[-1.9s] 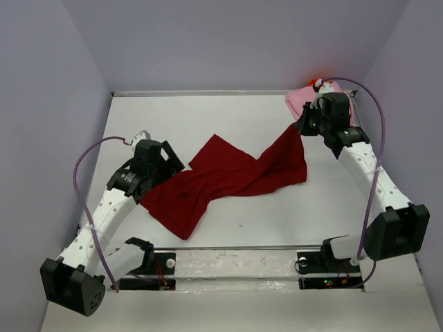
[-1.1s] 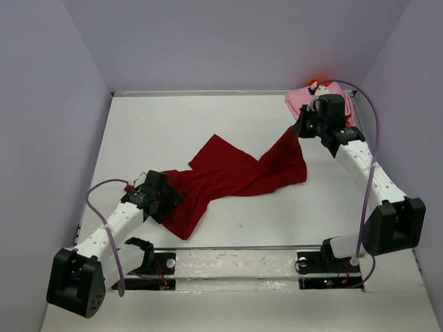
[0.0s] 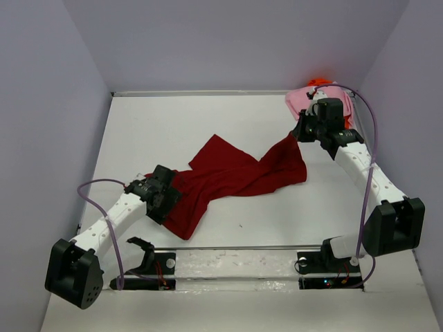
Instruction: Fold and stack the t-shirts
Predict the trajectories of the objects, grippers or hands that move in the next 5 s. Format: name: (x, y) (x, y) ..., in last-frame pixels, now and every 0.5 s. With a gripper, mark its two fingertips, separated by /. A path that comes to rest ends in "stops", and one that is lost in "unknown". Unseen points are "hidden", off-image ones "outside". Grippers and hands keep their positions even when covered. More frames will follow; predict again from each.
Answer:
dark red t-shirt: (222, 178) (222, 178) (222, 178) (222, 178) (222, 178) (222, 177) (219, 143) (220, 95) (220, 94) (215, 145) (211, 183)
robot's left gripper: (166, 217)/(178, 201) (172, 218)/(182, 203) (168, 220)/(177, 204) (173, 222)/(181, 206) (176, 214)/(178, 210) (180, 191)/(180, 191) (173, 99)/(173, 99) (102, 6)/(102, 6) (95, 25)/(95, 25) (17, 88)/(17, 88) (104, 103)/(104, 103)
robot's right gripper: (292, 132)/(292, 132) (292, 132)/(292, 132) (291, 133)/(291, 133) (291, 133)/(291, 133) (290, 133)/(290, 133) (290, 133)/(290, 133) (309, 76)/(309, 76) (360, 8)/(360, 8) outside outside (332, 72)/(332, 72)

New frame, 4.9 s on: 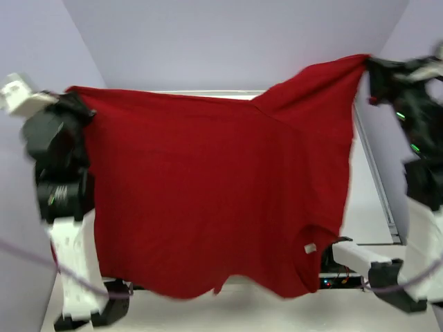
dark red t-shirt: (211, 185) (208, 175) (202, 156) (217, 104) (234, 105) (218, 154) (205, 189) (203, 176) (195, 161) stops
robot's left gripper: (76, 90)/(76, 90) (132, 135)/(132, 135) (136, 102)/(136, 102) (122, 63)/(122, 63) (59, 81)/(59, 81) (73, 79)/(73, 79) (124, 135)/(124, 135) (133, 114)/(133, 114) (130, 94)/(130, 94) stops
robot's right gripper: (365, 55)/(365, 55) (294, 113)/(294, 113) (277, 90)/(277, 90) (300, 32)/(300, 32) (384, 41)/(384, 41) (355, 10)/(355, 10) (279, 111)/(279, 111) (269, 88)/(269, 88) (262, 78)/(262, 78) (260, 83)/(260, 83) (254, 79)/(254, 79)

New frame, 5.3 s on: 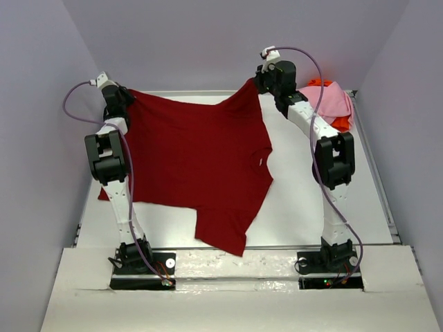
dark red t-shirt: (192, 160) (192, 158) (190, 160) (189, 163) (189, 165) (189, 169) (189, 173) stops
robot's left gripper: (128, 92)/(128, 92) (124, 93)/(124, 93) (120, 93)/(120, 93) (122, 94)/(122, 94) (121, 103)/(121, 103) (113, 111)/(113, 111) (113, 116)/(113, 116) (113, 119)/(113, 119) (111, 123)/(111, 123) (107, 127)/(107, 127) (107, 130)/(107, 130)
robot's right gripper: (253, 79)/(253, 79) (258, 76)/(258, 76) (255, 87)/(255, 87) (254, 89)/(254, 89) (255, 98)/(255, 98) (257, 115)/(257, 115) (259, 128)/(259, 128) (259, 135)/(259, 135) (260, 142)/(260, 142) stops

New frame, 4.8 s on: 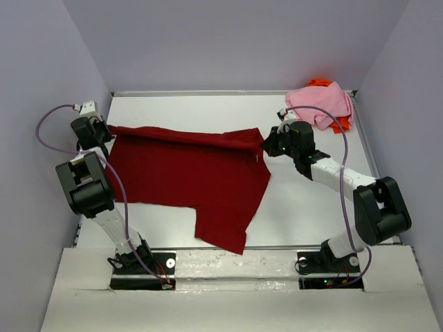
robot's left gripper: (107, 128)/(107, 128) (108, 133)/(108, 133) (109, 136)/(109, 136) (106, 138)/(109, 137) (87, 124)/(108, 118) (102, 97)/(124, 94) (117, 108)/(117, 108) (98, 111)/(120, 103) (104, 122)/(127, 114) stops
robot's right gripper: (260, 144)/(260, 144) (260, 147)/(260, 147) (259, 150)/(259, 150) (259, 150)/(259, 150) (251, 135)/(267, 129) (253, 126)/(267, 126) (240, 141)/(240, 141) (238, 130)/(248, 129) (223, 146)/(234, 144) (222, 150)/(232, 148) (223, 152)/(229, 151)

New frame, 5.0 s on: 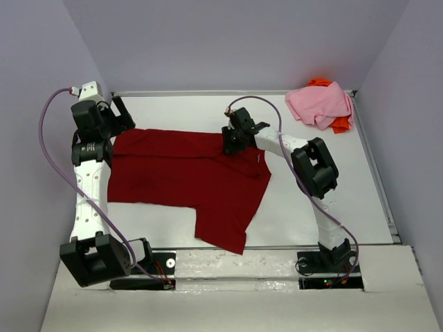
robot's left gripper: (106, 123)/(129, 115) (107, 126)/(130, 118) (109, 127)/(132, 119) (114, 131)/(136, 123) (139, 130)/(157, 125) (171, 137)/(188, 133) (211, 147)/(224, 146) (219, 155)/(232, 158) (222, 162)/(224, 162) (216, 171)/(218, 172) (203, 163)/(220, 167)
robot's right gripper: (224, 152)/(228, 152) (225, 154)/(225, 154) (219, 162)/(219, 162) (212, 172)/(225, 170) (230, 157)/(230, 157) (235, 173)/(235, 173) (237, 169)/(237, 169) (263, 162)/(264, 162) (264, 164)/(265, 164) (264, 166)/(265, 166) (256, 169)/(256, 169)

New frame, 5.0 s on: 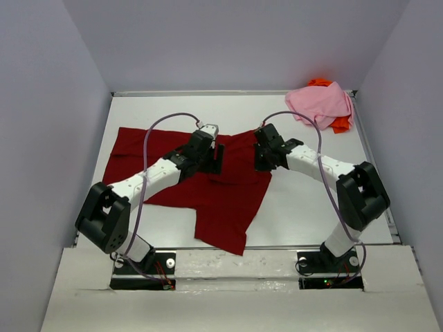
dark red t-shirt: (189, 177) (189, 177) (190, 177) (196, 172) (209, 161) (215, 149) stops
robot's left gripper: (202, 163)/(220, 167) (161, 128)/(161, 128) (129, 143)/(129, 143) (137, 145)/(137, 145) (144, 142)/(144, 142) (145, 129)/(145, 129) (143, 123)/(150, 121) (104, 78)/(128, 69) (115, 174)/(132, 158) (113, 180)/(126, 162) (111, 179)/(125, 162)
robot's right gripper: (256, 169)/(256, 169) (251, 155)/(251, 155) (247, 151)/(247, 151) (256, 146)/(256, 146) (266, 134)/(266, 134) (265, 123)/(265, 123) (265, 117)/(266, 117) (285, 68)/(303, 69) (282, 194)/(296, 201) (268, 211)/(281, 216) (266, 207)/(274, 210)

